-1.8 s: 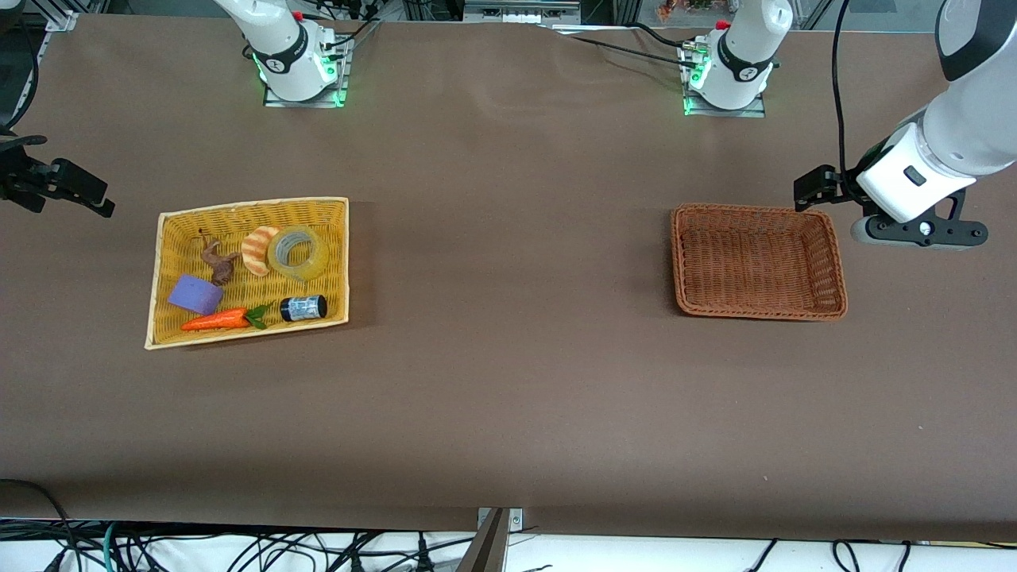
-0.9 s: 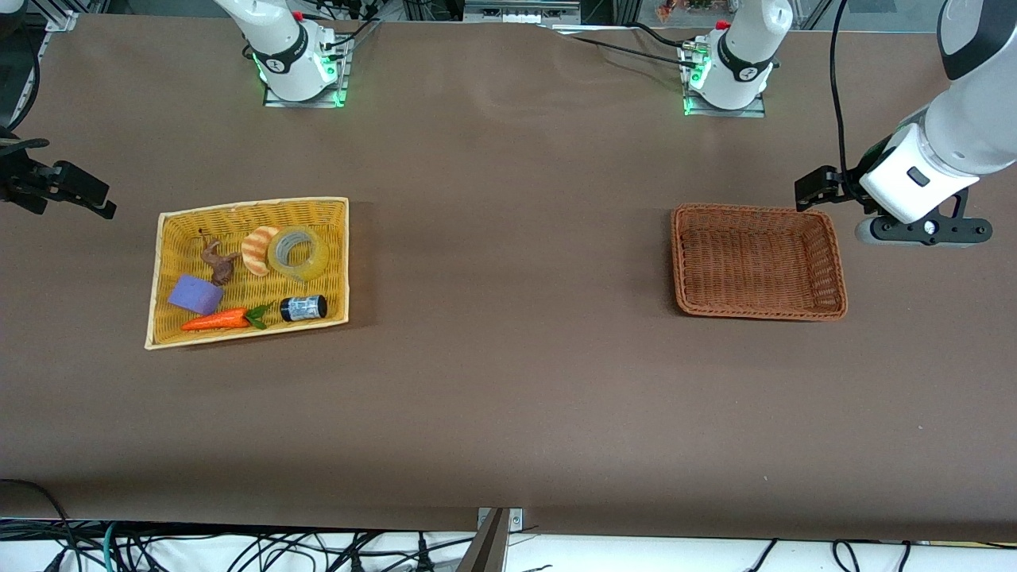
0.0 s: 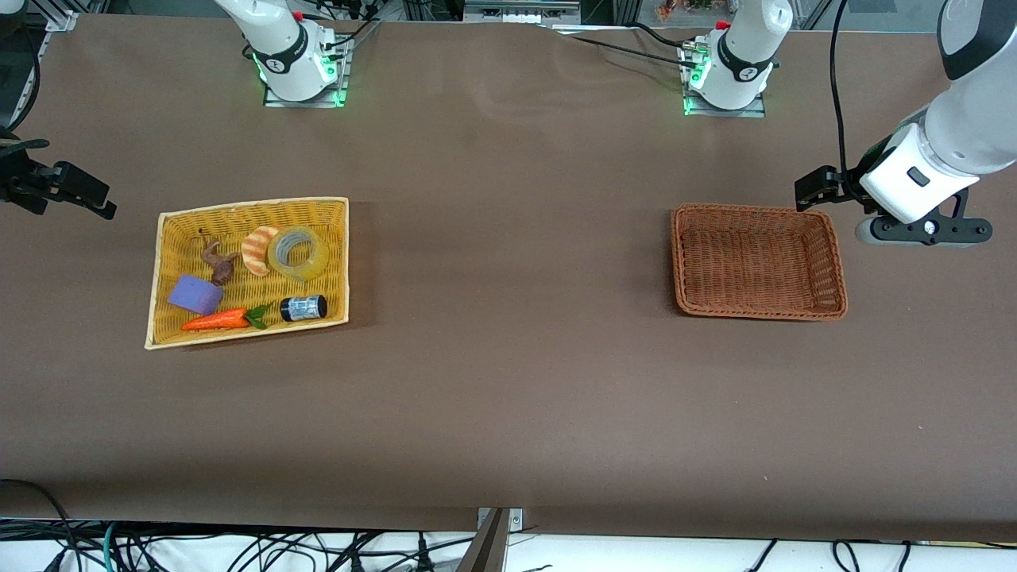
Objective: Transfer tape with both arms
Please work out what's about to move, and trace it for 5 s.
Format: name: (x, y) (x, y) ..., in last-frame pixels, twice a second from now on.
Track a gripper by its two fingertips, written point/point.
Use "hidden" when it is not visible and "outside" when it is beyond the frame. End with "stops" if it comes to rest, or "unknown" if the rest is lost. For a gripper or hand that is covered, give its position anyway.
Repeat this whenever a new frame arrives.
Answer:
robot's right gripper: (46, 209)/(110, 213) (46, 209)/(110, 213) (47, 209)/(111, 214) (48, 210)/(111, 214) (68, 214)/(130, 217) (165, 257)/(217, 258) (210, 262)/(256, 262) (236, 262)/(279, 261) (250, 257)/(291, 256) (259, 255)/(297, 254) (275, 257)/(285, 257)

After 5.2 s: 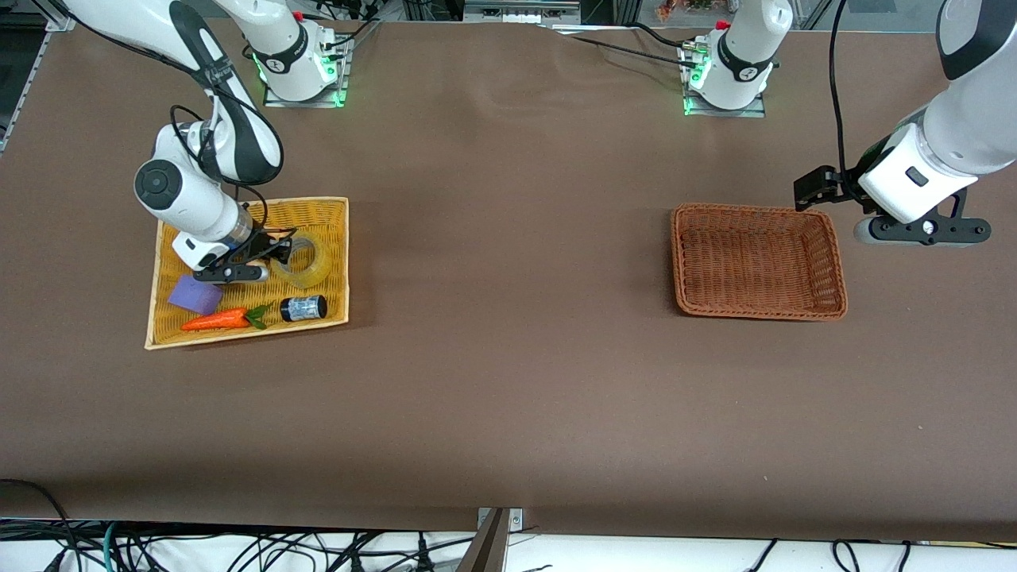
yellow tape roll: (299, 256) (291, 261) (420, 257) (515, 264) (536, 265) stops
robot's left gripper: (800, 204)/(861, 206) (800, 204)/(861, 206) (800, 204)/(861, 206) (800, 203)/(861, 206) (800, 203)/(861, 206) (797, 203)/(859, 205) (794, 202)/(856, 205) (778, 206)/(837, 209) (684, 226)/(736, 229) (582, 246)/(626, 239) (540, 261)/(578, 253)
robot's right gripper: (274, 260)/(283, 260) (257, 265)/(267, 264) (379, 254)/(390, 255) (490, 262)/(500, 262) (508, 264)/(518, 264) (509, 263)/(518, 262) (500, 266)/(533, 265) (435, 283)/(485, 278) (285, 295)/(343, 292) (172, 286)/(235, 286) (81, 276)/(143, 284)

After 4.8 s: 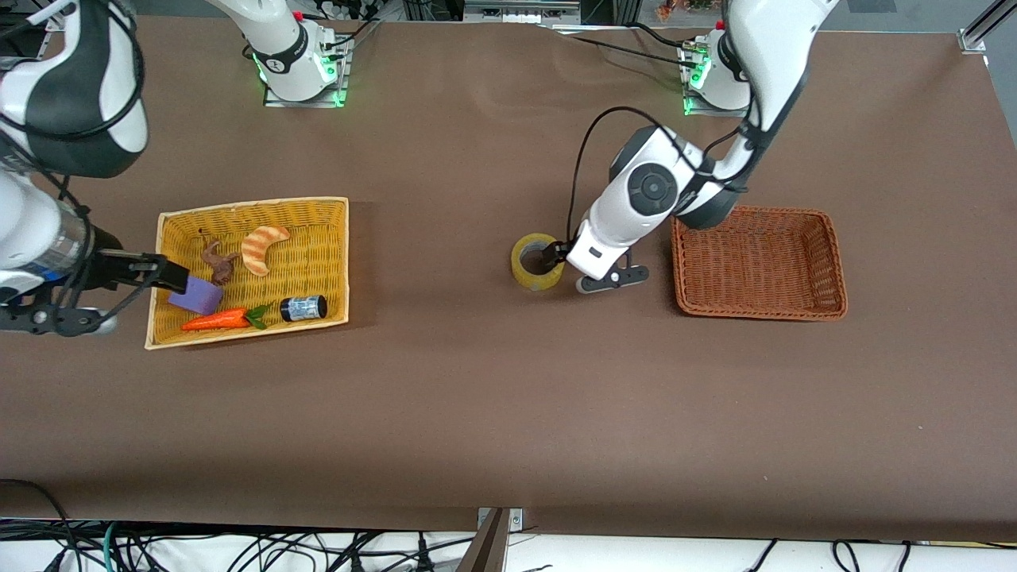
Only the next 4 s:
yellow tape roll: (537, 261) (537, 261) (536, 262) (577, 257) (669, 247) (735, 253) stops
robot's left gripper: (552, 260)/(592, 253) (539, 261)/(576, 253) (546, 259)/(564, 255) (568, 254)/(578, 252) (685, 245)/(696, 246) (769, 261)/(779, 264) (755, 260)/(768, 264) (762, 248)/(803, 262) (805, 241)/(855, 258)
robot's right gripper: (117, 283)/(180, 287) (31, 250)/(89, 263) (47, 209)/(102, 219) (57, 193)/(114, 202) (64, 198)/(122, 206) (59, 208)/(117, 217) stops

